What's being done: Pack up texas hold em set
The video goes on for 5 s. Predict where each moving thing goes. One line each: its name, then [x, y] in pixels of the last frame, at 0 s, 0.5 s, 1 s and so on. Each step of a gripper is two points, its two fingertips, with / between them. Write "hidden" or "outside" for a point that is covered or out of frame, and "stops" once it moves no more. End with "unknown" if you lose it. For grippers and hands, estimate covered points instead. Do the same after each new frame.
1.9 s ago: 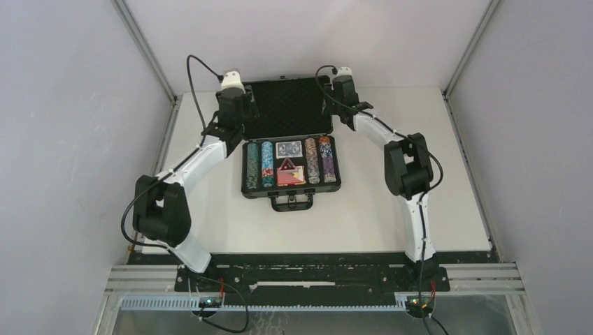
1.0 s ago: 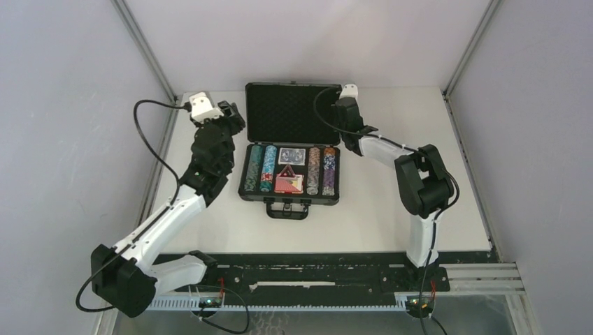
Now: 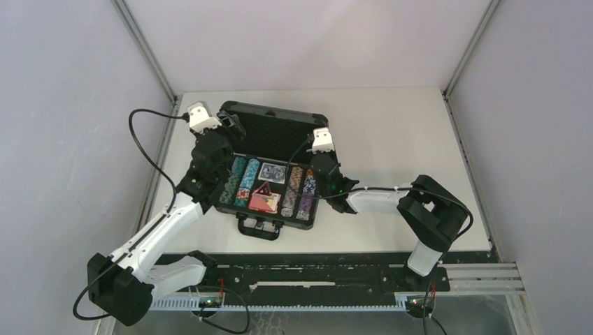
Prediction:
black poker set case: [271, 168] [267, 180] [265, 189] [264, 195] [264, 199] [264, 196] [267, 177] [268, 171] stops
robot's left gripper: [219, 122]/[234, 115] [227, 120]/[243, 114] [240, 120]/[257, 116] [244, 132]/[260, 128] [243, 147]/[258, 142] [234, 158]/[253, 151] [239, 158]/[258, 151] [261, 155]/[271, 154] [260, 154]/[269, 151] stops
robot's right gripper: [323, 145]/[323, 145] [319, 160]/[319, 160] [314, 173]/[314, 173] [291, 201]/[312, 191] [298, 253]/[299, 252] [283, 254]/[283, 254] [285, 201]/[285, 201] [279, 210]/[279, 210] [272, 214]/[272, 214] [269, 223]/[269, 223] [265, 218]/[265, 218]

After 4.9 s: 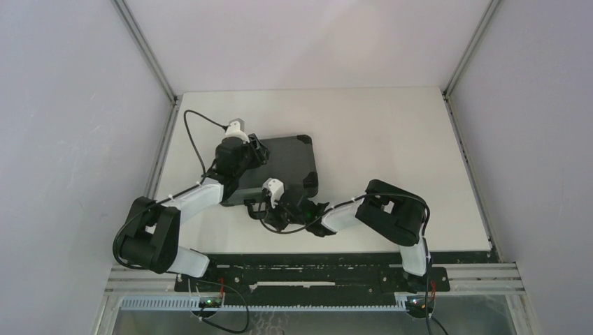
robot's right gripper: [265, 218]/[265, 218] [273, 199]/[273, 199] [275, 199]/[277, 197] [267, 207]/[277, 201] [261, 211]/[272, 204] [256, 207]/[264, 203] [268, 221]/[268, 221] [267, 218]/[267, 218] [269, 212]/[269, 212] [271, 201]/[271, 201] [263, 196]/[263, 196]

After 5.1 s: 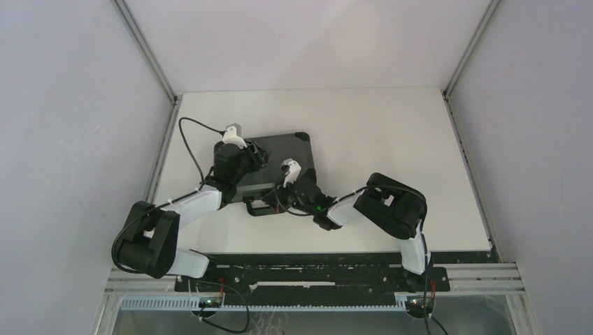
robot's right gripper: [263, 196]/[263, 196] [262, 196]/[262, 196] [271, 200]/[271, 200] [271, 202]/[271, 202] [268, 198]/[268, 198] [277, 213]/[277, 213] [271, 214]/[271, 214] [266, 207]/[266, 207] [263, 200]/[263, 200] stops

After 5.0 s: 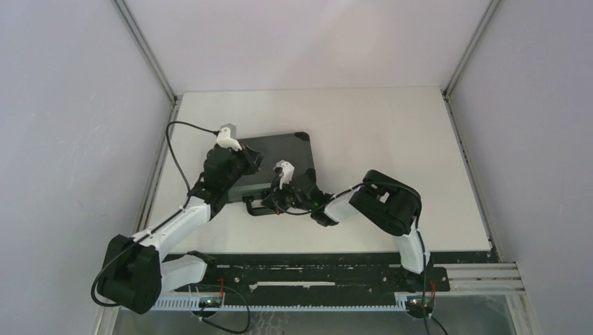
robot's left gripper: [263, 153]/[263, 153] [269, 162]/[269, 162] [270, 160]/[270, 160] [270, 160]/[270, 160] [270, 160]/[270, 160] [271, 160]/[271, 160] [271, 160]/[271, 160] [272, 159]/[272, 159] [268, 162]/[268, 162] [256, 163]/[256, 163] [265, 167]/[265, 167]

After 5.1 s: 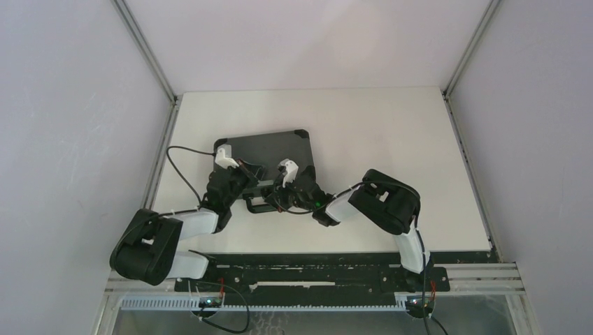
robot's right gripper: [265, 199]/[265, 199] [262, 202]/[262, 202] [260, 196]/[260, 196] [263, 202]/[263, 202] [262, 195]/[262, 195] [259, 187]/[259, 187] [263, 178]/[263, 178] [268, 196]/[268, 196] [268, 194]/[268, 194] [267, 190]/[267, 190] [264, 207]/[264, 207]

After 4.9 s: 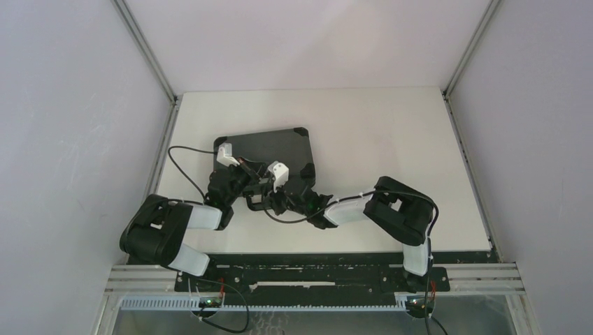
robot's right gripper: [264, 200]/[264, 200] [267, 206]/[267, 206] [272, 206]/[272, 206] [272, 210]/[272, 210] [267, 205]/[267, 205] [260, 192]/[260, 192] [270, 189]/[270, 189] [269, 214]/[269, 214] [268, 209]/[268, 209] [261, 195]/[261, 195] [267, 187]/[267, 187]

